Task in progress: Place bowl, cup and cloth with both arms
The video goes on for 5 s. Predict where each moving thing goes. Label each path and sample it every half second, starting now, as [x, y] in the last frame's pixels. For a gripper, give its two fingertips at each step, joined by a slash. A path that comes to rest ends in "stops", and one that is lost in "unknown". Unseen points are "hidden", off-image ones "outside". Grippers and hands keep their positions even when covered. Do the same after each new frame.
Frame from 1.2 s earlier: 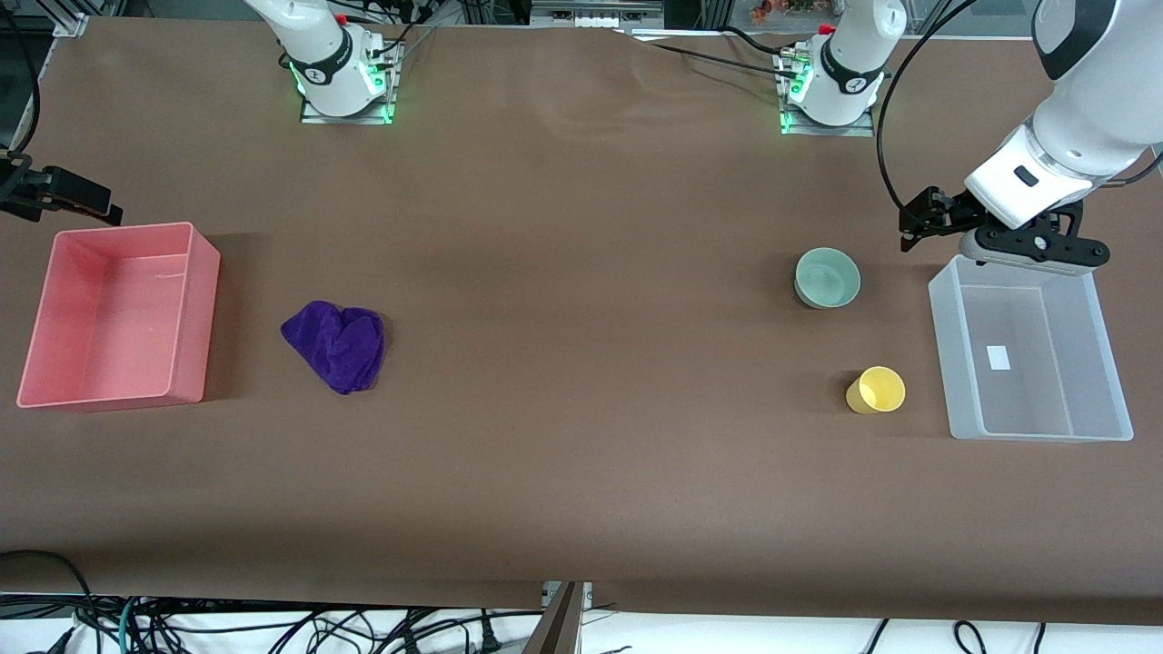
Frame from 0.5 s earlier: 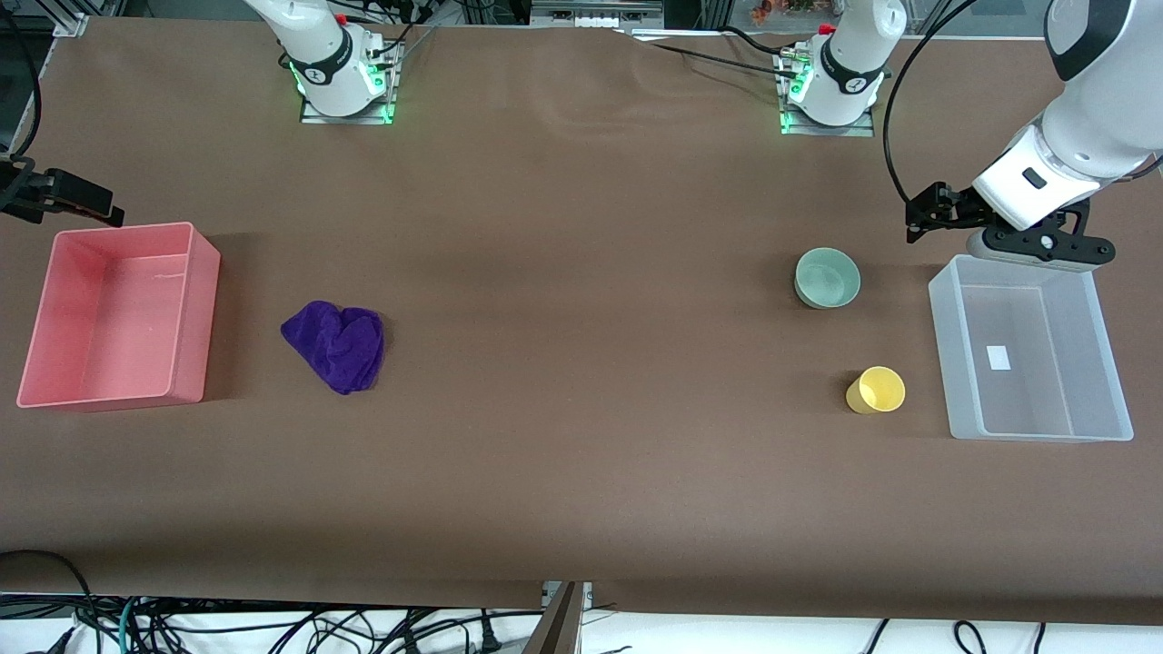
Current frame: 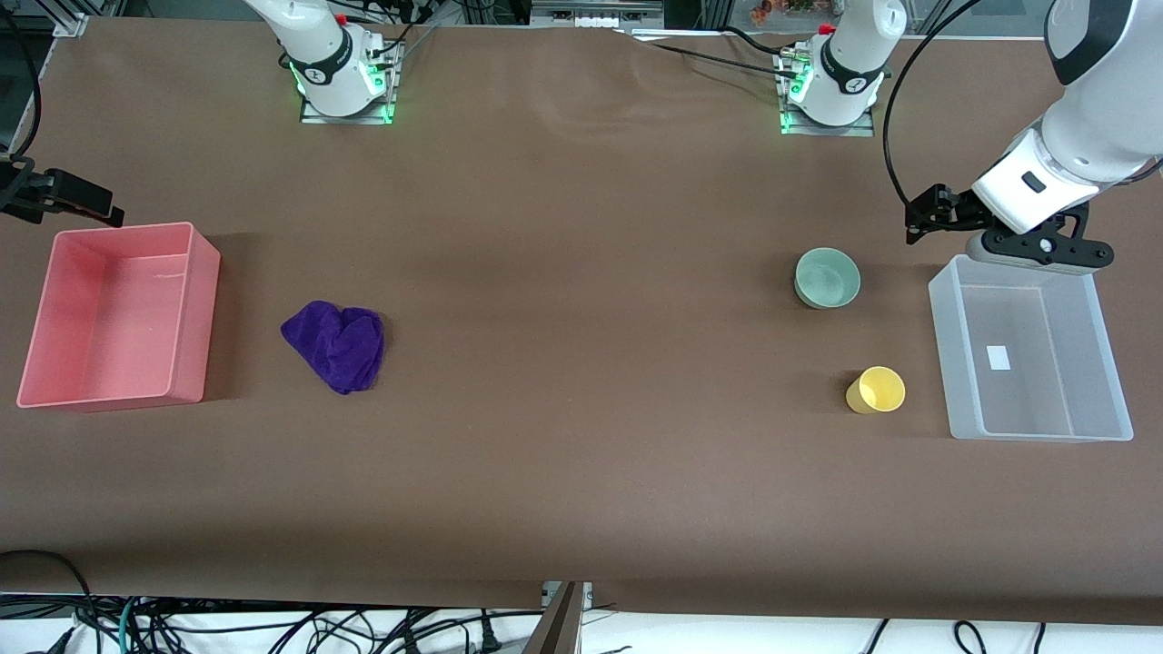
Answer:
purple cloth: [336, 345] [336, 345] [336, 345] [336, 345] [336, 345] [338, 346] [344, 348] [344, 349] [261, 333] [124, 282] [83, 254]
green bowl: [827, 278] [827, 278] [827, 278] [827, 278] [827, 278] [825, 277] [822, 273] [856, 272] [951, 283] [1017, 332] [1004, 348]
robot's left gripper: [910, 238]/[978, 248] [907, 241]/[974, 251] [905, 238]/[972, 249] [881, 246]/[943, 257] [843, 275]/[892, 297] [829, 271]/[863, 300] [830, 285]/[842, 298] [855, 292]/[856, 294] [1002, 307]/[1004, 309] [1044, 357]/[1046, 358] [1027, 356]/[1052, 377]
robot's right gripper: [44, 216]/[117, 219] [42, 216]/[116, 220] [44, 223]/[117, 227] [106, 261]/[171, 263] [232, 323]/[287, 321] [306, 346]/[354, 343] [341, 360]/[379, 356] [348, 362]/[351, 362] [194, 316]/[195, 316] [38, 251]/[40, 251] outside

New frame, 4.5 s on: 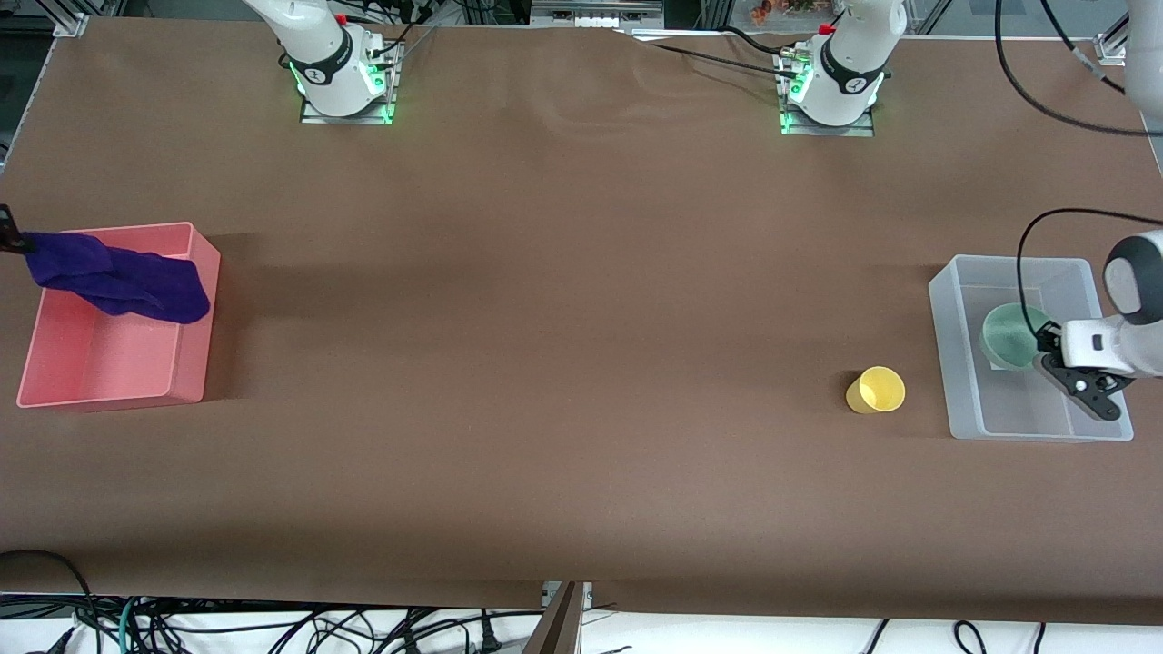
purple cloth: [120, 278] [80, 253] [114, 290] [132, 309] stops
yellow cup: [876, 391] [876, 391] [876, 391] [876, 391] [874, 391] [912, 367] [958, 346] [980, 344] [1002, 342] stops
robot's left gripper: [1041, 358]/[1043, 360] [1028, 355]/[1055, 378] [994, 353]/[1045, 393] [889, 380]/[933, 408] [875, 393]/[894, 405] [919, 386]/[920, 387] [1039, 344]/[1041, 345] [1025, 349]/[1029, 352] [1028, 335]/[1066, 364] [976, 308]/[1036, 330] [934, 291]/[1003, 305]
robot's right gripper: [33, 247]/[34, 247] outside [38, 264]/[39, 264] [35, 283]/[69, 271] [29, 284]/[94, 272] [71, 267]/[145, 261] [17, 254]/[100, 251] [51, 217]/[127, 211] stops

